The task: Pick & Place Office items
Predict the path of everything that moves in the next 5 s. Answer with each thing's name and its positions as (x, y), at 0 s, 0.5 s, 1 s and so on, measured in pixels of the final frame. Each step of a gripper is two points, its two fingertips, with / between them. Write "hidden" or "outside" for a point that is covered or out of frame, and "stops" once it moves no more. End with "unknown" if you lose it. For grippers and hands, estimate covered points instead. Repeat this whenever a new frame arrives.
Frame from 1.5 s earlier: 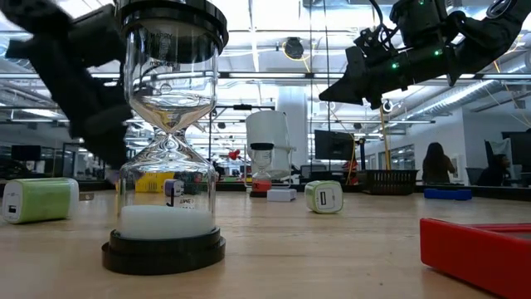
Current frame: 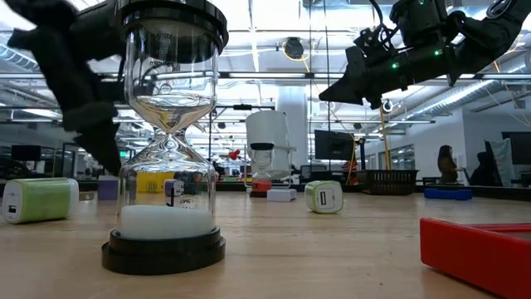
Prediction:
purple USB charger: (108, 188) (120, 173) (133, 158) hidden hidden hidden hidden hidden hidden hidden hidden
robot's left gripper: (118, 170)/(119, 174) (108, 182)/(105, 186) (134, 153)/(134, 155) (142, 139)/(149, 141) (140, 165)/(147, 167) (139, 171)/(148, 172) (136, 167)/(148, 168) (166, 123)/(171, 121) (188, 108)/(188, 108) (186, 103)/(186, 102) (186, 104)/(186, 103)
robot's right gripper: (320, 95)/(320, 95) (320, 95)/(320, 95) (320, 95)/(320, 95) (320, 95)/(320, 95) (320, 95)/(320, 95) (320, 95)/(320, 95) (320, 95)/(320, 95) (320, 96)/(320, 96) (321, 98)/(321, 98) (324, 98)/(324, 98) (310, 85)/(310, 85)

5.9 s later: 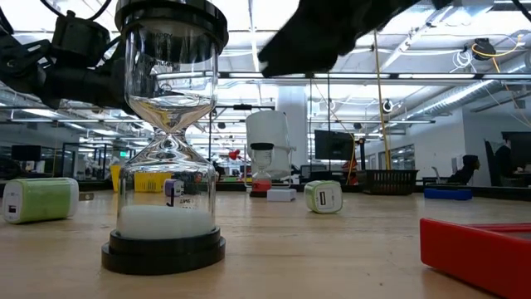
hourglass with white sand: (168, 136) (163, 136) (154, 135) (154, 136) (158, 135) (203, 112) (248, 89) (284, 71) hidden hidden hidden
robot's left gripper: (186, 104)/(186, 103) (182, 112)/(181, 112) (182, 116)/(182, 115) (182, 116)/(182, 115) (182, 116)/(182, 115) (182, 116)/(182, 115) (182, 116)/(182, 115) (182, 117)/(181, 116) stops
robot's right gripper: (258, 58)/(263, 74) outside/(211, 44) outside/(168, 29) outside outside/(143, 27) outside/(137, 47) (147, 36)/(150, 76) outside/(304, 14) outside outside outside

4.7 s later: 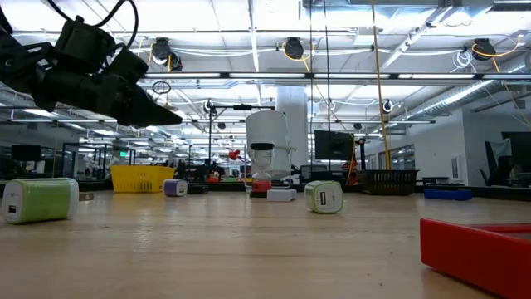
hourglass with white sand: hidden hidden hidden hidden hidden hidden (515, 78) (499, 125) (486, 162) stops
robot's right gripper: outside outside outside outside outside outside (470, 75)/(464, 82) (468, 126)/(460, 132) (466, 100)/(460, 125) (446, 86)/(447, 102) (467, 76)/(471, 89)

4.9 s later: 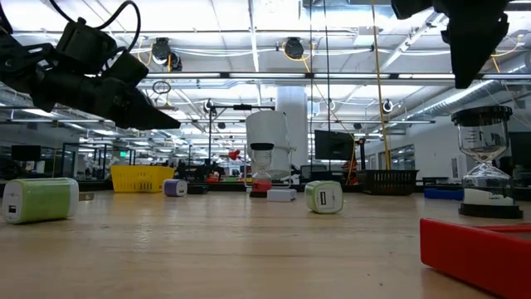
hourglass with white sand: (486, 162) (486, 162) (487, 160) (488, 150) hidden hidden hidden hidden hidden hidden hidden
robot's right gripper: (461, 74)/(464, 86) (470, 103)/(473, 113) (482, 145)/(482, 147) (484, 110)/(482, 118) outside outside outside outside outside outside outside

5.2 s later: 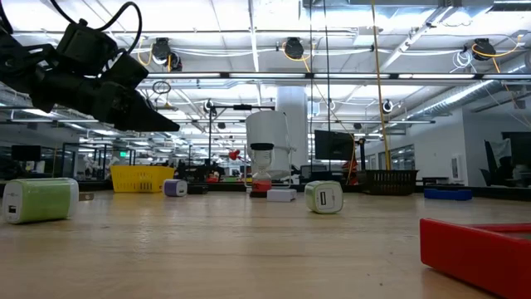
robot's left gripper: (179, 127)/(178, 127) (179, 127)/(178, 127) (179, 127)/(178, 127) (179, 127)/(178, 127) (179, 127)/(178, 127) (179, 127)/(178, 127) (179, 128)/(178, 127) (177, 131)/(177, 130) (177, 134)/(176, 134) (161, 136)/(160, 136) (166, 145)/(166, 146)
robot's right gripper: outside outside outside outside outside outside outside outside (405, 139)/(405, 139) (313, 103)/(313, 103) (313, 107)/(313, 107)

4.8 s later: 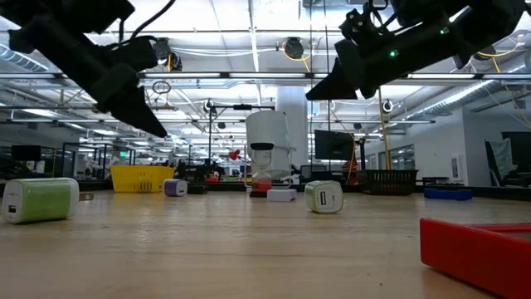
purple USB charger: (175, 188) (175, 188) (175, 188) (177, 186) (164, 152) (150, 155) (151, 163) hidden hidden hidden hidden
robot's left gripper: (165, 135)/(165, 135) (172, 159)/(178, 164) (169, 178)/(181, 188) (171, 183)/(176, 188) (158, 149)/(163, 153) (140, 153)/(148, 155) (146, 162)/(154, 165) (149, 166)/(158, 170) (150, 153)/(159, 157) (185, 129)/(185, 129) (176, 128)/(176, 128)
robot's right gripper: (308, 95)/(308, 95) (312, 106)/(312, 106) (312, 106)/(312, 106) (312, 106)/(312, 106) (312, 107)/(312, 107) (312, 107)/(312, 107) (312, 107)/(312, 107) (312, 107)/(313, 107) (312, 107)/(313, 107) (312, 107)/(313, 107) (321, 114)/(321, 114)

